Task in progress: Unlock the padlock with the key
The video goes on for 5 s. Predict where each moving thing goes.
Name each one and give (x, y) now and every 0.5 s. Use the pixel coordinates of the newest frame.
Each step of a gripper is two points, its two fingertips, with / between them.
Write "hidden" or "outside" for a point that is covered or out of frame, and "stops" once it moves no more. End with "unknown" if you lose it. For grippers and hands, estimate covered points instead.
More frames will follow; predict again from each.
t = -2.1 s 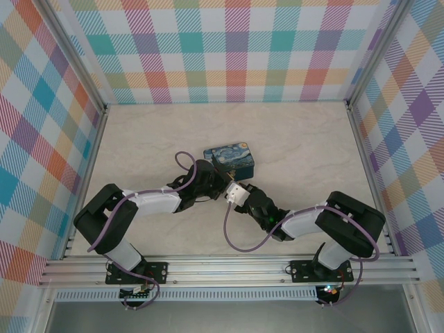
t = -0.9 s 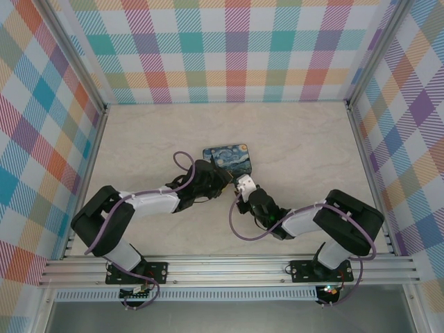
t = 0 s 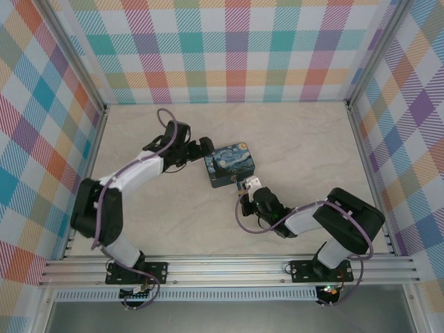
robot's left gripper: (189, 156)/(209, 148) (200, 160)/(218, 155) (198, 167)/(214, 162) (198, 172)/(213, 166) stops
robot's right gripper: (241, 193)/(242, 193) (245, 192)/(245, 192) (249, 191)/(249, 191) (251, 193)/(251, 193) (251, 192)/(259, 192) (240, 183)/(251, 182) (236, 181)/(246, 181) (233, 183)/(240, 183) (233, 184)/(239, 184) (235, 184)/(238, 184) (237, 186)/(239, 186)

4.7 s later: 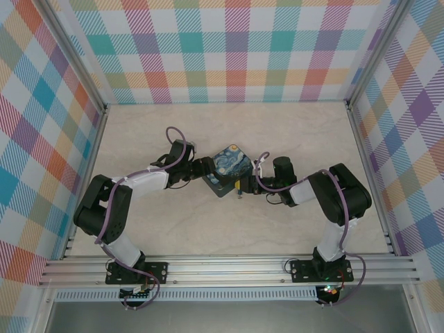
small blue padlock: (239, 191) (238, 191) (238, 191) (239, 189) (244, 186) (248, 188) (248, 199) (248, 210) (248, 217) stops
small silver key: (239, 197) (238, 198) (238, 198) (238, 197) (241, 193) (246, 195) (247, 206) (249, 218) (250, 225) stops
robot's left gripper: (198, 173)/(212, 168) (197, 173)/(211, 168) (196, 173)/(210, 168) (196, 175)/(211, 170) (196, 177)/(211, 172) (194, 178)/(210, 172) (190, 170)/(207, 165) (168, 163)/(191, 157) (148, 173)/(172, 166) (146, 176)/(170, 169) (135, 173)/(161, 165)
robot's right gripper: (235, 185)/(239, 185) (238, 186)/(238, 186) (239, 186)/(239, 186) (242, 184)/(242, 184) (246, 180)/(246, 180) (254, 177)/(254, 177) (263, 190)/(263, 190) (253, 210)/(253, 210) (247, 213)/(248, 213) (246, 210)/(252, 210) (257, 181)/(273, 180)

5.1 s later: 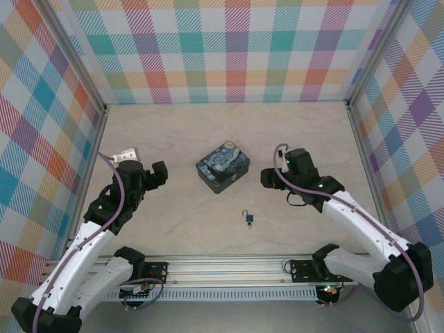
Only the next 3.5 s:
robot's left gripper: (131, 172)/(158, 164) (114, 171)/(143, 164) (118, 172)/(147, 167) (127, 172)/(155, 170) (131, 173)/(157, 171) (140, 170)/(165, 170) (141, 163)/(164, 162) (142, 163)/(165, 162)
robot's right gripper: (264, 175)/(281, 174) (287, 172)/(312, 172) (293, 173)/(317, 175) (289, 166)/(312, 165) (293, 158)/(316, 157) stops

